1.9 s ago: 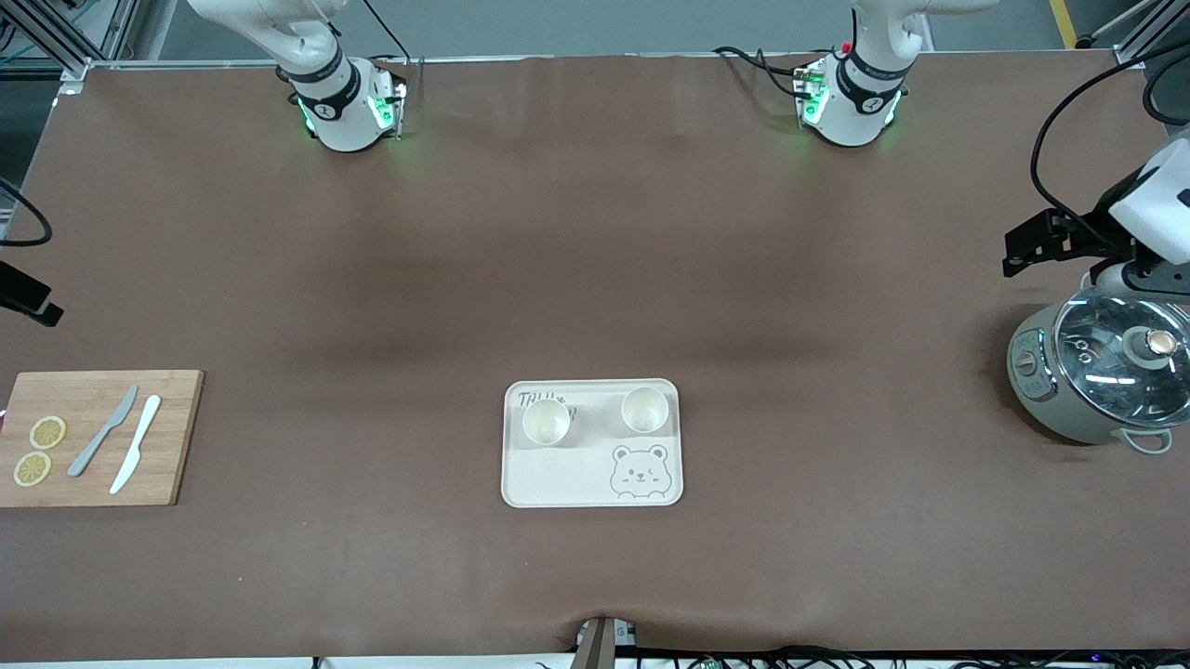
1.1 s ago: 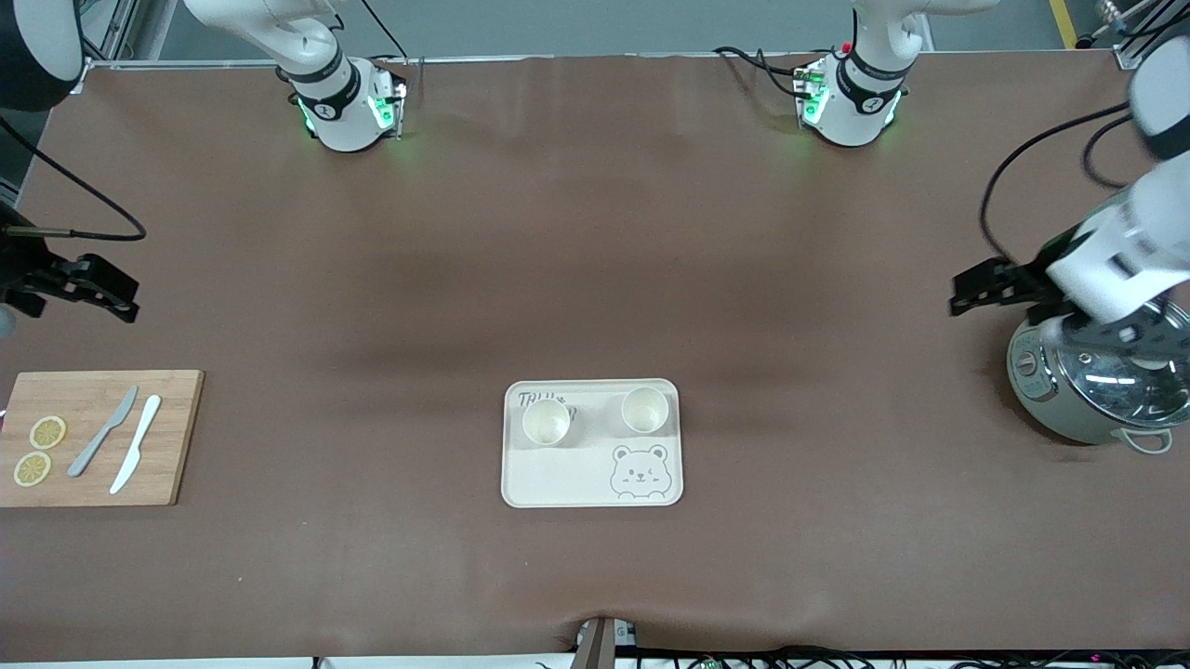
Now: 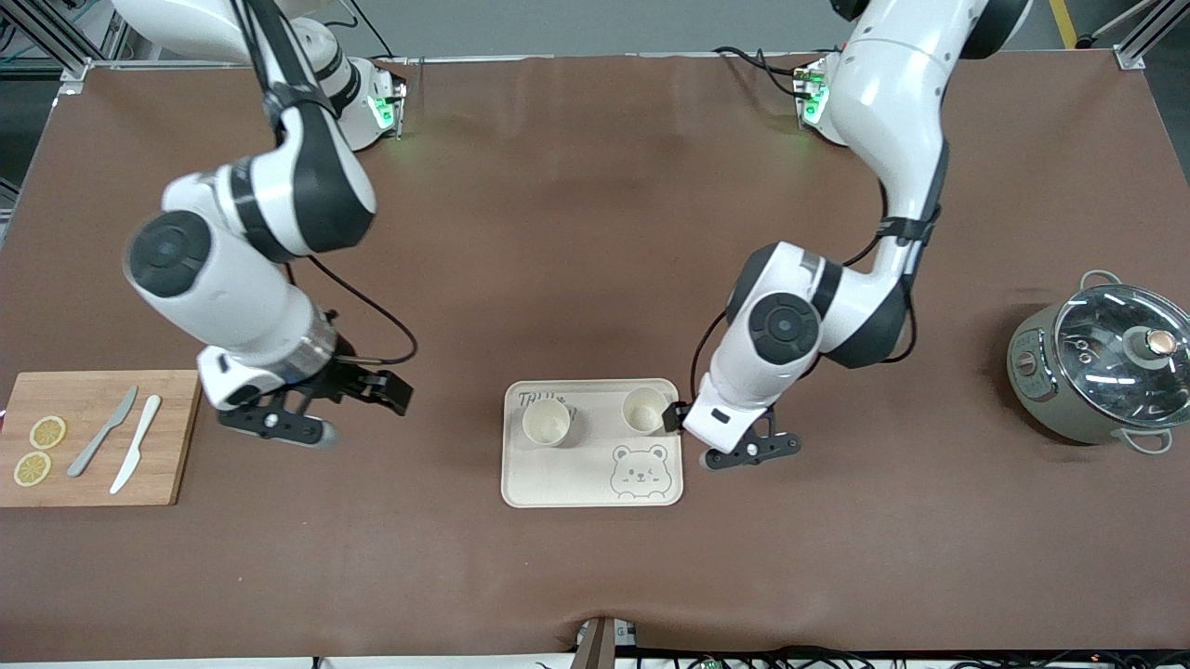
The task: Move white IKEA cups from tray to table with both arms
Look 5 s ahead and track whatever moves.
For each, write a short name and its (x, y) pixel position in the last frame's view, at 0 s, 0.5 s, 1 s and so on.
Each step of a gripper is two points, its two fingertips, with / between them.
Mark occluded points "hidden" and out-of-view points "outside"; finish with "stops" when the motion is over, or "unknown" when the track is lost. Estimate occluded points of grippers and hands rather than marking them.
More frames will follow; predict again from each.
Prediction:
white cup: (547, 422) (547, 422) (547, 422) (547, 422) (547, 422) (547, 422) (547, 422) (547, 422) (547, 419) (496, 416) (435, 414)
white cup: (643, 411) (643, 411) hidden hidden hidden hidden (643, 411) (643, 411) (646, 418) (706, 387) (777, 349)
robot's left gripper: (681, 427)/(735, 417) (646, 430)/(697, 418) (642, 433)/(692, 420) (638, 431)/(688, 418) (635, 422)/(687, 408) (638, 414)/(688, 401) (642, 413)/(691, 400) (644, 425)/(682, 415) (664, 424)/(668, 423) (675, 418)/(677, 418) (764, 372)/(767, 371)
robot's right gripper: (340, 397)/(400, 408) (400, 397)/(457, 407) (451, 407)/(506, 414) (477, 408)/(529, 414) (490, 415)/(540, 420) (492, 418)/(541, 423) (502, 418)/(542, 422) (519, 416)/(541, 418) (532, 417)/(534, 417) (526, 418)/(528, 418) (445, 420)/(447, 420)

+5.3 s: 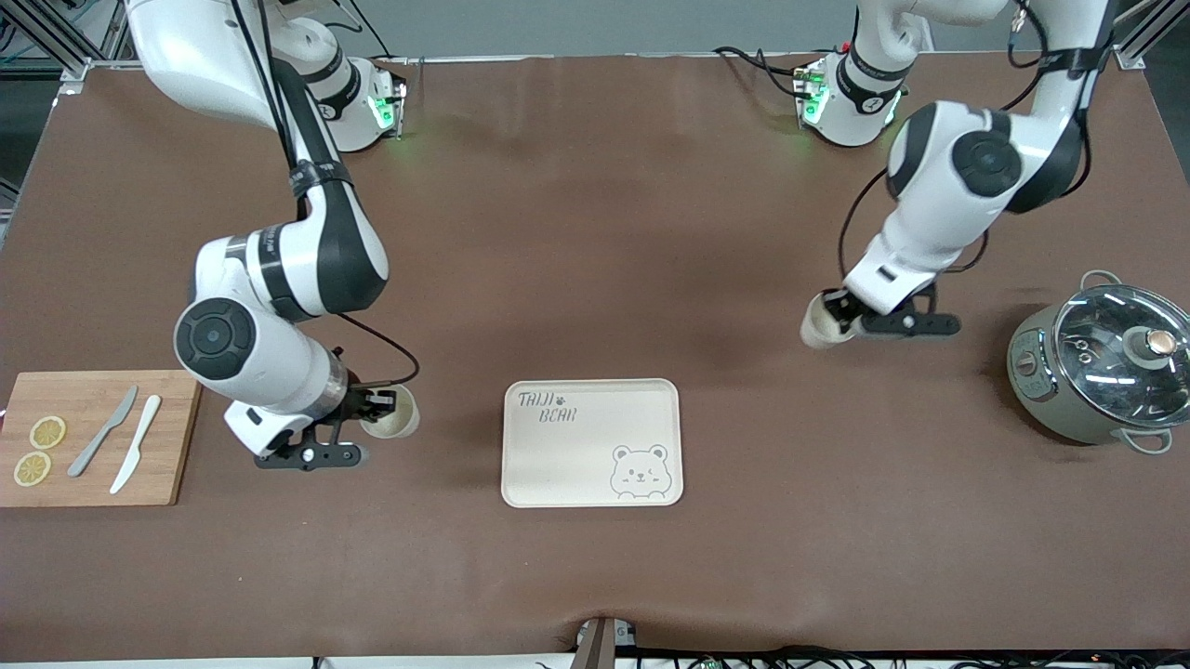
white cup: (392, 413) (313, 414) (234, 416) (224, 427) (240, 437) (258, 439) stops
white cup: (826, 322) (845, 309) (864, 297) stops
robot's left gripper: (845, 327)/(847, 327) (879, 297)/(881, 297) (885, 300)/(887, 301) (874, 311)/(877, 311) (845, 309)/(874, 315) (850, 307)/(897, 316) (860, 311)/(908, 320) (867, 298)/(917, 309) (887, 320)/(943, 328) (907, 332)/(972, 337) (976, 292)/(1051, 294)
robot's right gripper: (370, 415)/(372, 415) (270, 411)/(272, 411) (190, 420)/(193, 419) (211, 441)/(213, 440) (218, 446)/(220, 446) (243, 446)/(245, 446) (240, 449)/(256, 446) (207, 444)/(256, 431) (143, 388)/(200, 374) (73, 316)/(141, 304) (83, 246)/(155, 241)

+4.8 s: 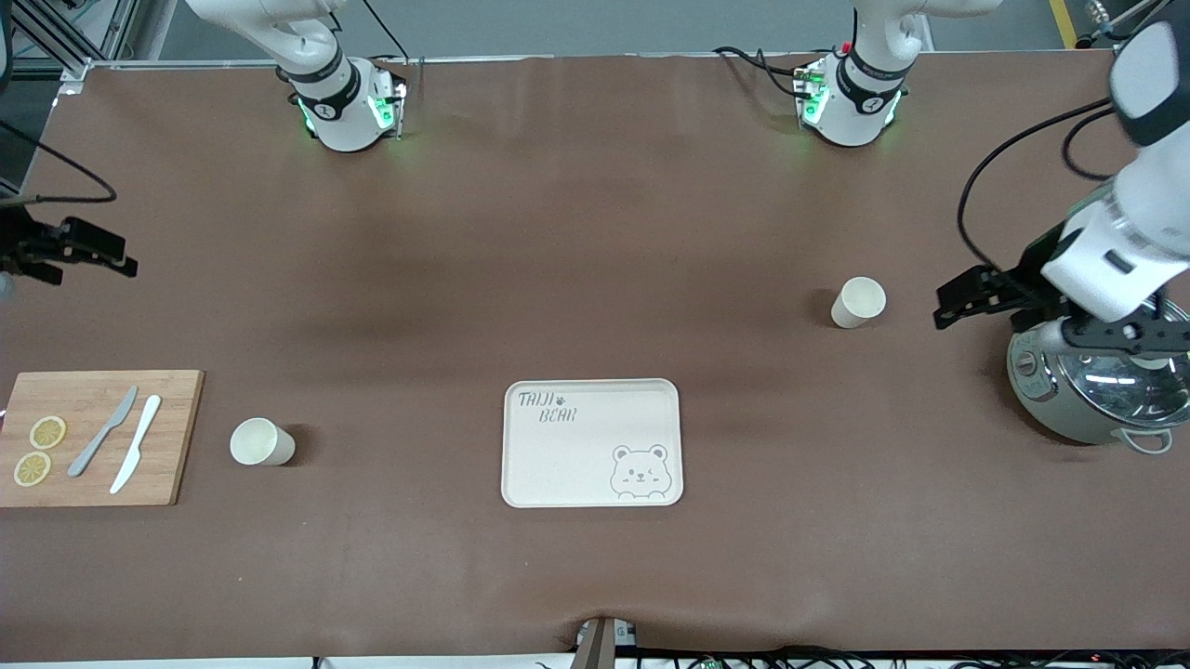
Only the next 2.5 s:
robot's left gripper: (941, 321)/(1012, 324) (1006, 246)/(1086, 249) (1025, 242)/(1110, 243) (1021, 259)/(1107, 267) (1019, 263)/(1105, 272) (1017, 267)/(1103, 276)
robot's right gripper: (66, 277)/(135, 269) (116, 235)/(187, 230) (103, 227)/(177, 222) (99, 237)/(174, 234) stops

